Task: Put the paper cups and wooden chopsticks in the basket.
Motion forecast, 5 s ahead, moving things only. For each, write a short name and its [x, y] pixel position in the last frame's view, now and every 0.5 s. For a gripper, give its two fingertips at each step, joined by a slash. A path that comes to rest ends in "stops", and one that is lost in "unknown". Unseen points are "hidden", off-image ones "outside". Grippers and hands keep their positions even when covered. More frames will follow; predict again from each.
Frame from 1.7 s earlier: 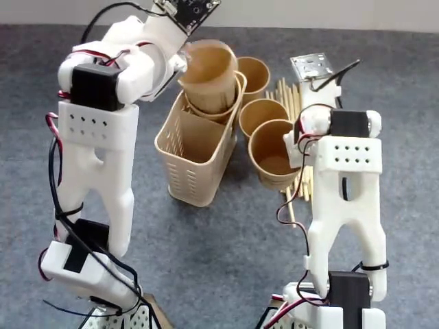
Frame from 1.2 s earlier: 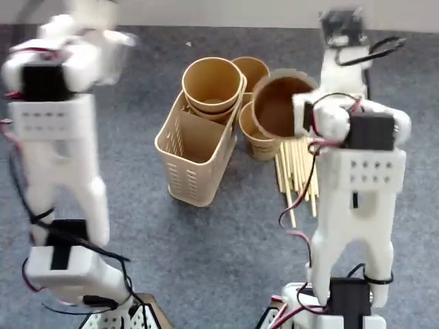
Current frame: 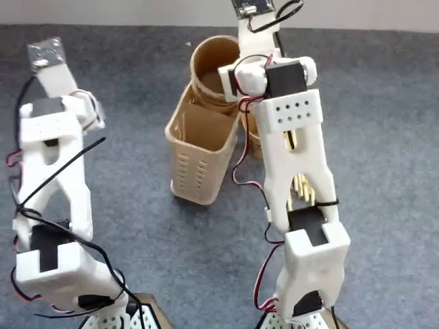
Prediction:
brown paper cup: [220, 71] [217, 78] [214, 86] stops
brown paper cup: [264, 128] [264, 128] [264, 128] [264, 128] [264, 129] [262, 132] [275, 89] [254, 78] [223, 78] [214, 84] [213, 85]
left gripper: [86, 129]/[99, 126] [91, 131]/[103, 128] [96, 133]/[106, 131] [98, 134]/[107, 132] [98, 134]/[107, 132] [98, 134]/[107, 132] [99, 134]/[108, 132] stops
right gripper: [238, 82]/[247, 80] [251, 105]/[265, 103] [265, 127]/[282, 126] [287, 111]/[301, 111] [296, 99]/[306, 99] [278, 132]/[290, 132] [294, 94]/[304, 93] [275, 82]/[285, 81] [245, 82]/[256, 80] [273, 74]/[294, 74] [265, 80]/[287, 81]

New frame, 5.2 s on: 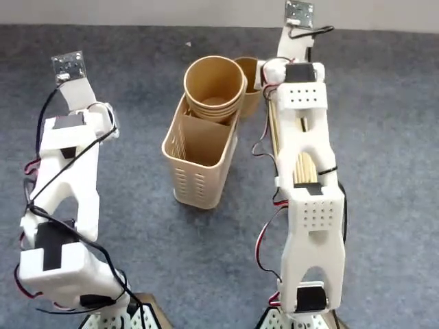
brown paper cup: [213, 94] [213, 94] [213, 94] [213, 94] [212, 94] [205, 89] [207, 89] [216, 93] stops
brown paper cup: [213, 88] [213, 88] [213, 88] [213, 88] [212, 88] [204, 83] [207, 85] [216, 90] stops
brown paper cup: [213, 85] [213, 85] [213, 85] [213, 85] [213, 85] [204, 79] [207, 81] [216, 86] stops
brown paper cup: [248, 86] [248, 86] [258, 85] [274, 74] [245, 97] [220, 105] [224, 84] [230, 72] [222, 77] [216, 82] [216, 84]
right gripper: [260, 83]/[281, 85] [259, 84]/[276, 87] [268, 90]/[280, 92] [290, 80]/[299, 81] [267, 95]/[276, 94] [241, 102]/[250, 100] [246, 86]/[255, 84] [250, 79]/[260, 77] [242, 74]/[259, 72] [229, 86]/[249, 82] [225, 92]/[244, 87]

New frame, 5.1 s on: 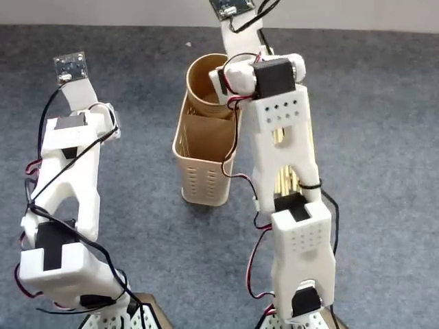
wooden chopstick: [311, 141] [311, 141] [311, 141] [314, 141] [316, 141] hidden hidden hidden [318, 141] stops
right gripper: [226, 90]/[245, 86] [224, 95]/[243, 90] [246, 70]/[268, 65] [266, 105]/[286, 103] [287, 140]/[305, 142] [294, 150]/[309, 152] [295, 144]/[306, 146] [282, 148]/[300, 149] [281, 140]/[298, 141] [282, 147]/[299, 147] [283, 134]/[296, 134]

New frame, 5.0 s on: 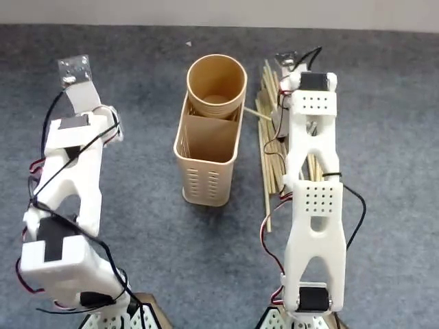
pair of wooden chopsticks: [292, 132] [294, 136] [294, 136] [294, 136] [294, 136] [294, 136] [294, 136] [294, 84] [262, 57] [220, 57] [216, 68]
right gripper: [283, 134]/[296, 134] [283, 137]/[302, 138] [281, 143]/[300, 143] [279, 143]/[298, 143] [280, 142]/[297, 142] [282, 141]/[296, 141] [286, 141]/[296, 141] [289, 94]/[298, 94] [257, 59]/[266, 58] [213, 50]/[222, 48] [212, 76]/[222, 73]

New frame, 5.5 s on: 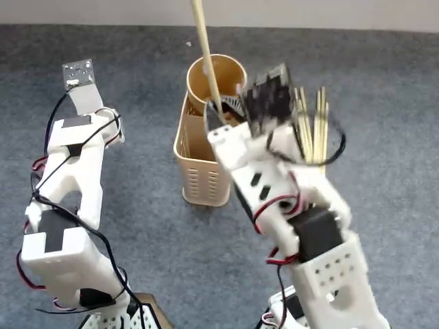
pair of wooden chopsticks: [213, 79] [203, 109] [197, 126] stops
wooden chopstick: [316, 144] [316, 144] [316, 144] hidden [318, 143] [321, 136] [315, 103] [305, 72] [213, 224] [200, 259] [200, 259]
wooden chopstick: [320, 141] [320, 141] [320, 141] hidden [320, 141] [322, 134] [314, 99] [299, 69] [226, 62] [221, 82] [225, 110]
right gripper: [211, 101]/[222, 98] [203, 108]/[217, 103] [236, 116]/[254, 112] [300, 129]/[321, 128] [314, 140]/[332, 141] [317, 136]/[330, 138] [309, 99]/[319, 99] [290, 48]/[302, 46] [221, 49]/[232, 47] [215, 80]/[226, 77] [265, 110]/[282, 108]

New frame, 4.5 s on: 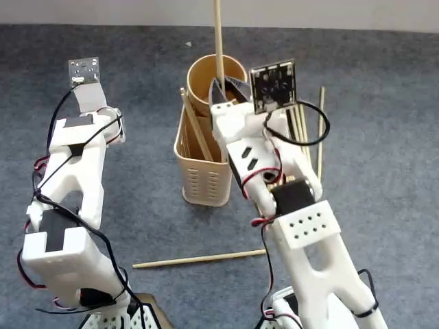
wooden chopstick: [221, 82] [225, 110] [228, 132] stops
pair of wooden chopsticks: [305, 143] [305, 143] [305, 143] [305, 143] [303, 143] [305, 143] [309, 125] [302, 78] [265, 49] [232, 37] [267, 45]
left gripper: [107, 141]/[116, 141] [105, 140]/[114, 140] [97, 132]/[106, 135] [110, 188]/[112, 211] [132, 233]/[132, 255] [142, 242]/[141, 254] [147, 240]/[146, 249] [137, 206]/[136, 216] [98, 158]/[101, 165] [75, 137]/[81, 142] [59, 126]/[67, 129]
right gripper: [215, 80]/[226, 77] [265, 110]/[282, 108] [307, 143]/[328, 143] [300, 147]/[318, 148] [296, 144]/[313, 146] [300, 141]/[311, 143] [305, 122]/[314, 123] [298, 87]/[307, 87] [258, 45]/[268, 43] [221, 18]/[235, 15] [258, 40]/[275, 38]

